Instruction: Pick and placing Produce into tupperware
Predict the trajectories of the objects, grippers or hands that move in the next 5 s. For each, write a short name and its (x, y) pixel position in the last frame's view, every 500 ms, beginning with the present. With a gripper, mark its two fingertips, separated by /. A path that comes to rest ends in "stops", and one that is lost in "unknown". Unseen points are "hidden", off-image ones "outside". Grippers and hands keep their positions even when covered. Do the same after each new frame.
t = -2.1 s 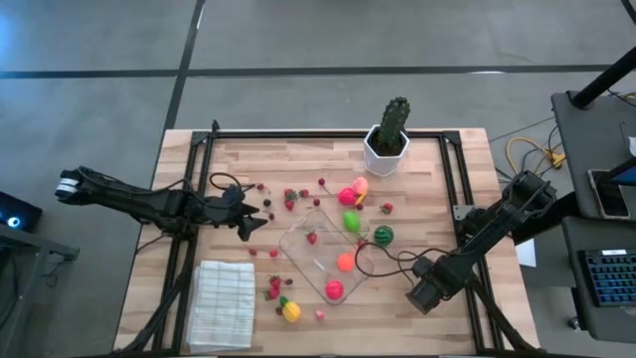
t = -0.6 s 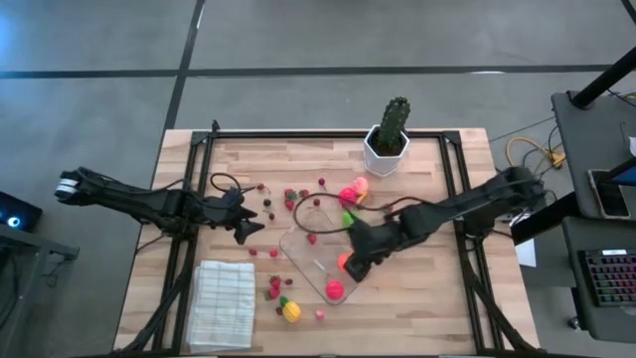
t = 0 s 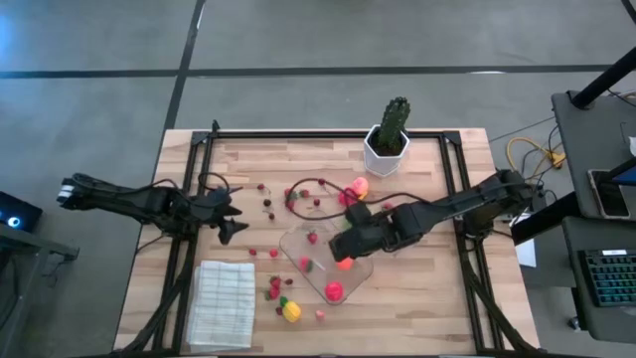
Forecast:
dark red toy grape: (252, 252) (252, 252) (252, 252) (252, 252) hidden hidden hidden hidden hidden (324, 252) (324, 252)
robot's left gripper: (242, 214)/(248, 225) (245, 213)/(249, 227) (248, 231)/(253, 245) (250, 240)/(252, 255) (253, 246)/(254, 258) (254, 249)/(255, 252) (260, 232)/(261, 235) (288, 243)/(288, 246) (300, 233)/(299, 245) (271, 217)/(271, 222) (264, 209)/(264, 212)
robot's right gripper: (333, 241)/(352, 231) (340, 229)/(359, 219) (352, 209)/(371, 193) (367, 195)/(386, 178) (375, 195)/(395, 181) (376, 194)/(396, 180) (376, 194)/(396, 180) (380, 190)/(400, 176) (391, 187)/(410, 171) (394, 180)/(411, 161) (397, 189)/(413, 175)

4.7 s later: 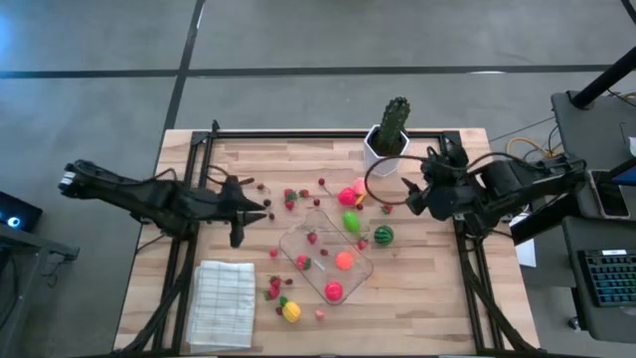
robot's left gripper: (266, 210)/(267, 214) (261, 210)/(261, 213) (259, 216)/(260, 220) (258, 222)/(259, 226) (255, 219)/(256, 223) (255, 216)/(256, 220) (256, 217)/(258, 221) (257, 218)/(258, 222) (245, 184)/(244, 187) (234, 177)/(233, 180) (223, 157)/(222, 160)
robot's right gripper: (402, 180)/(419, 162) (400, 195)/(415, 180) (400, 189)/(416, 178) (399, 185)/(416, 174) (399, 183)/(415, 176) (398, 183)/(415, 176) (398, 177)/(416, 167) (397, 172)/(415, 159) stops

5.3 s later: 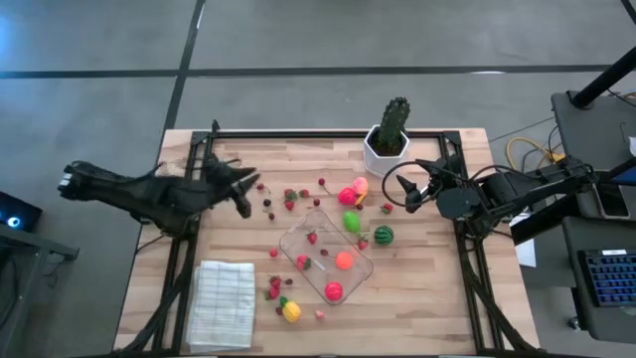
robot's left gripper: (256, 170)/(259, 173) (244, 177)/(247, 180) (262, 178)/(264, 189) (260, 173)/(262, 180) (264, 186)/(264, 193) (262, 183)/(262, 190) (263, 186)/(263, 193) (260, 181)/(260, 187) (264, 186)/(264, 188) (272, 179)/(272, 180) (296, 219)/(295, 221)
robot's right gripper: (397, 176)/(415, 161) (397, 176)/(415, 161) (393, 197)/(406, 180) (400, 188)/(415, 172) (403, 184)/(417, 170) (405, 177)/(421, 163) (405, 176)/(422, 162) (405, 177)/(422, 162) (405, 177)/(422, 162) (405, 178)/(422, 162) (404, 183)/(419, 167)

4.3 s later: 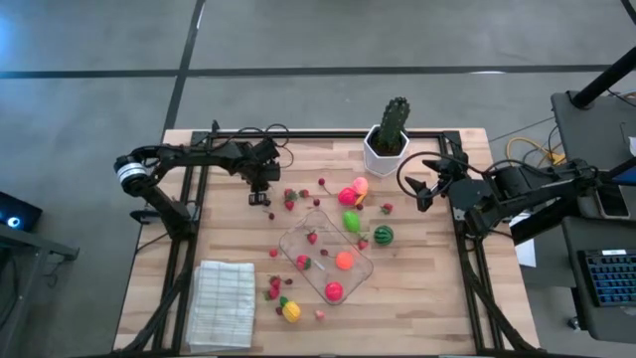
robot's left gripper: (267, 185)/(267, 187) (284, 195)/(284, 197) (308, 242)/(308, 244) (305, 225)/(307, 235) (281, 189)/(282, 198) (274, 179)/(273, 189) (283, 157)/(284, 167) (274, 164)/(275, 173) (280, 154)/(281, 163) (287, 153)/(289, 158) (287, 153)/(289, 158)
robot's right gripper: (405, 177)/(422, 162) (405, 178)/(421, 163) (403, 186)/(417, 170) (401, 196)/(413, 179) (392, 187)/(405, 175) (362, 221)/(371, 212) (347, 227)/(346, 216) (355, 231)/(357, 218) (375, 214)/(375, 205) (381, 209)/(379, 197) (380, 203)/(376, 207)

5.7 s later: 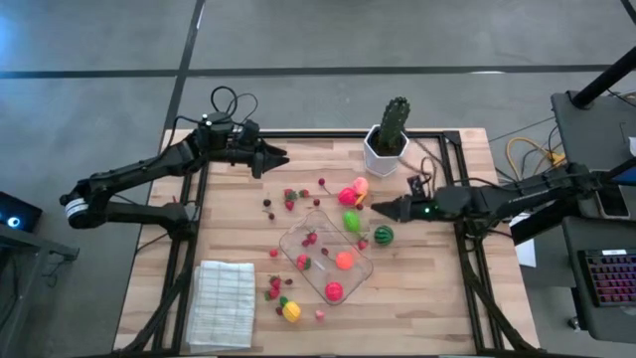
robot's right gripper: (371, 207)/(375, 205) (381, 231)/(394, 223) (383, 240)/(394, 224) (381, 243)/(391, 226) (378, 245)/(388, 228) (377, 249)/(389, 234) (377, 246)/(387, 232) (378, 244)/(387, 232) (380, 240)/(394, 223) stops

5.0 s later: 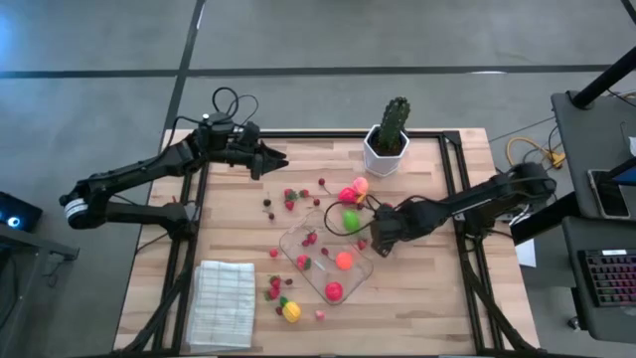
green toy watermelon: hidden (376, 212) hidden hidden hidden (330, 267) stops
robot's left gripper: (286, 157)/(288, 162) (286, 155)/(288, 161) (277, 176)/(277, 182) (261, 182)/(261, 188) (242, 193)/(240, 196) (240, 191)/(237, 196) (252, 188)/(250, 195) (256, 181)/(254, 190) (259, 181)/(258, 190) stops
robot's right gripper: (380, 236)/(392, 223) (351, 215)/(364, 203) (322, 244)/(337, 231) (319, 257)/(338, 245) (363, 231)/(389, 232) (367, 207)/(391, 212) (374, 206)/(396, 214) (382, 208)/(401, 217) (385, 207)/(401, 214) (389, 208)/(400, 211) (377, 203)/(385, 205)

